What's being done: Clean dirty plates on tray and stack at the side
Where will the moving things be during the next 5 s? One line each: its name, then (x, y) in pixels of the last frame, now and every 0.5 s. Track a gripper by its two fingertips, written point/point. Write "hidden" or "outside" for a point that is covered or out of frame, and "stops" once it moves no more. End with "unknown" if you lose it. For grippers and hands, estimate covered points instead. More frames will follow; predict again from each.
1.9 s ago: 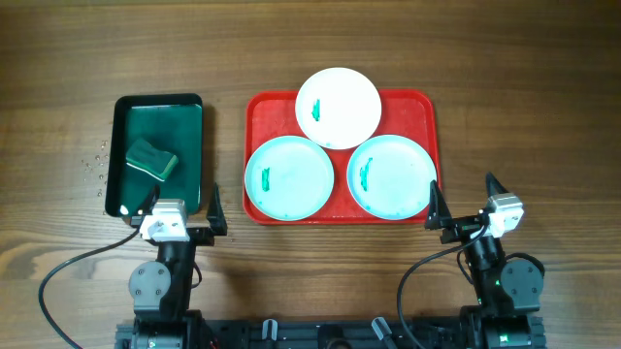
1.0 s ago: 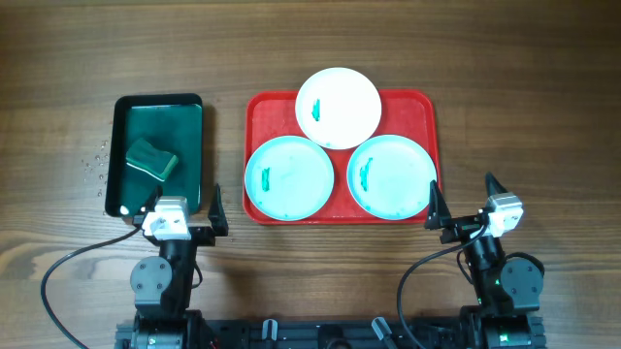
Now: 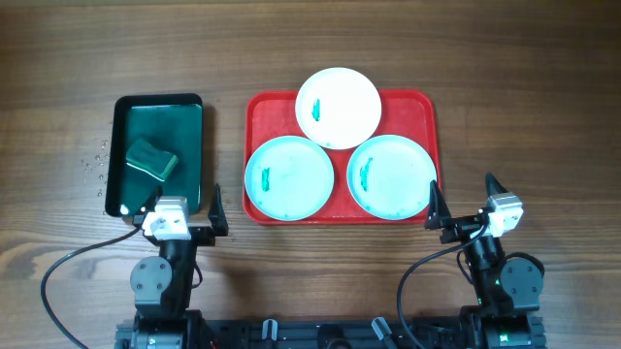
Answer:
robot's left gripper: (162, 186)/(214, 186) (162, 186)/(214, 186) (233, 184)/(274, 226) (225, 176)/(267, 221) (173, 143)/(225, 150) (143, 153)/(185, 127) (129, 179)/(162, 143) (115, 174)/(142, 135) (139, 174)/(158, 145) (153, 165)/(154, 164) (136, 173)/(159, 139)

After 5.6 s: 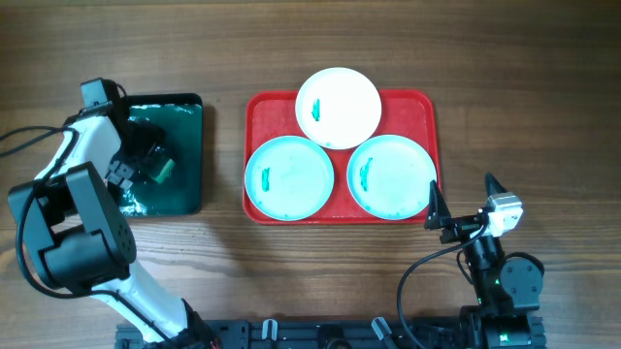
green sponge: (151, 162) (154, 167) (153, 167) (155, 166) (156, 165) (157, 163) (157, 164) (163, 159) (167, 148) (214, 154) (277, 166)
robot's left gripper: (133, 179)/(157, 144) (155, 176)/(164, 162) (166, 175)/(166, 175) (143, 170)/(159, 144) (142, 181)/(165, 146) (161, 175)/(171, 158) (146, 174)/(161, 150) (158, 161)/(159, 161) (146, 116)/(146, 116) (151, 136)/(151, 136) (277, 150)/(277, 150)

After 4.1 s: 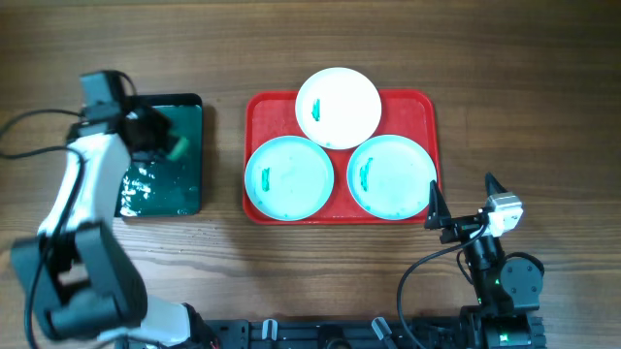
green sponge: (168, 144) (231, 157) (284, 170) (294, 182) (294, 183) (294, 183) (294, 183) (294, 183) (294, 183) (294, 183) (294, 177)
robot's left gripper: (163, 135)/(163, 135) (165, 117)/(165, 117) (300, 164)/(300, 164) (276, 179)/(318, 172) (246, 160)/(295, 148) (245, 178)/(294, 167) (245, 181)/(293, 170) (246, 178)/(294, 168) (249, 182)/(296, 172) stops
robot's right gripper: (434, 182)/(485, 174) (434, 182)/(485, 174) (434, 182)/(485, 174) (434, 182)/(485, 174) (434, 182)/(485, 174) (426, 184)/(458, 179) (446, 192)/(428, 188) (401, 131)/(438, 145) (323, 138)/(358, 139) (321, 150)/(337, 149) (327, 158)/(334, 157)

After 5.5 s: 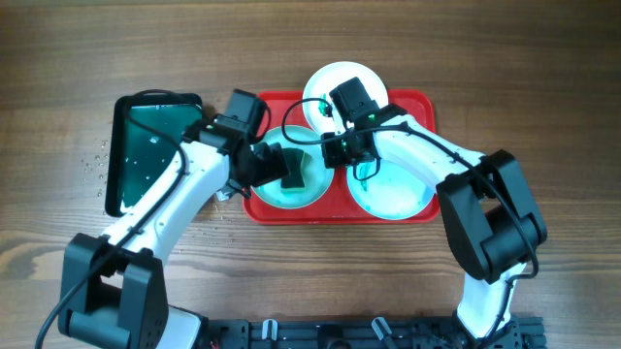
green sponge: (293, 169) (292, 168) (291, 168) (289, 167) hidden hidden hidden hidden hidden hidden (202, 165)
light teal plate: (292, 167) (292, 167) (291, 166) (290, 166) (289, 166) (288, 166) (288, 167) (288, 168) (287, 169) (290, 142) (297, 101)
robot's left gripper: (240, 187)/(282, 172) (269, 179)/(291, 173) (285, 169)/(296, 166) (289, 165)/(289, 165) (254, 151)/(254, 151) (286, 153)/(286, 153) (253, 149)/(253, 149) (285, 158)/(285, 158) (239, 155)/(240, 155) (194, 154)/(195, 154) (195, 155)/(195, 155)
robot's right gripper: (330, 158)/(331, 158) (330, 157)/(330, 157) (330, 157)/(330, 157) (330, 157)/(330, 157) (329, 157)/(330, 157) (329, 157)/(330, 157) (326, 157)/(327, 157) (327, 158)/(327, 158) (326, 158)/(326, 158) (340, 118)/(340, 118) (329, 88)/(329, 88)

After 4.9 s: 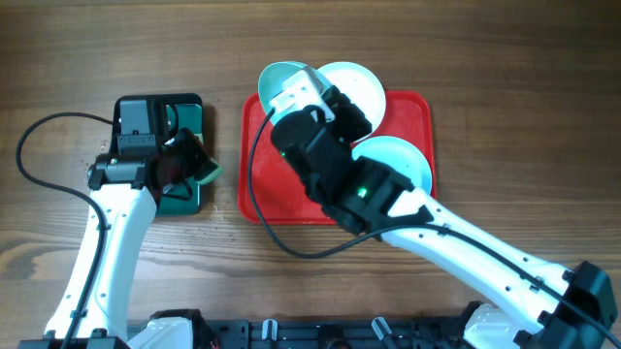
green sponge: (202, 165) (202, 165) (206, 163) (224, 161) (242, 160) (249, 159) (262, 157) (278, 154) (274, 157) (280, 160) (269, 159)
light teal plate: (297, 100) (294, 111) (418, 87) (443, 101) (468, 116) (478, 121) stops
white plate: (343, 103) (343, 103) (343, 103) (343, 103) (343, 103) (342, 103) (318, 125) (295, 148) (292, 151) stops
robot's left gripper: (195, 155)/(195, 155) (195, 155)/(195, 155) (197, 156)/(197, 156) (198, 154)/(199, 154) (231, 145)/(231, 145) (245, 153)/(245, 153) (245, 151)/(246, 151) (276, 143)/(276, 143) (271, 149)/(271, 149) (277, 141)/(277, 141) (238, 147)/(238, 147)
robot's right gripper: (334, 88)/(334, 88) (313, 93)/(313, 93) (469, 93)/(469, 93) (514, 136)/(523, 143) (416, 69)/(445, 74) (379, 102)/(384, 102) (330, 139)/(330, 139) (328, 148)/(329, 148) stops

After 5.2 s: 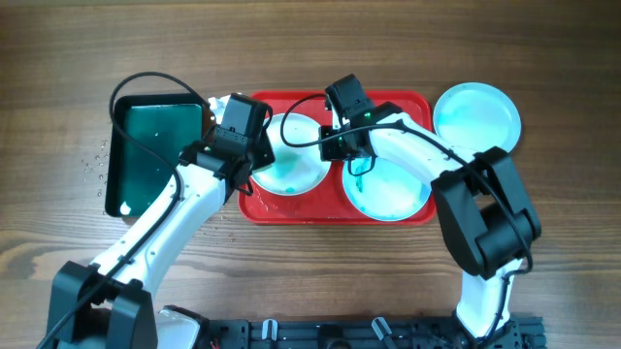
green sponge: (260, 158) (240, 164) (229, 165) (231, 164) (233, 163) (234, 163) (234, 163) (235, 163) (251, 160) (282, 162) (305, 176)
white plate: (290, 154) (305, 116) (316, 98) (411, 100) (493, 110) (479, 120) stops
light teal plate: (387, 178) (387, 178) (387, 178) (387, 178) (387, 178) (387, 178) (385, 178) (381, 178) (363, 178) (335, 176) (325, 172)
robot's left gripper: (250, 145)/(250, 145) (221, 153)/(221, 153) (227, 157)/(227, 157) (227, 157)/(227, 157) (227, 157)/(227, 157) (227, 156)/(227, 155) (228, 156)/(228, 156) (228, 156)/(228, 156) (231, 155)/(231, 155) (282, 161)/(282, 161) (305, 171)/(305, 171)
robot's right gripper: (329, 150)/(329, 150) (367, 95)/(367, 95) (331, 87)/(332, 87) (452, 97)/(452, 97) (525, 128)/(540, 138) (422, 146)/(445, 154) (420, 172)/(435, 174) (419, 173)/(428, 175) (406, 167)/(415, 169) (363, 182)/(363, 182) (366, 169)/(367, 169)

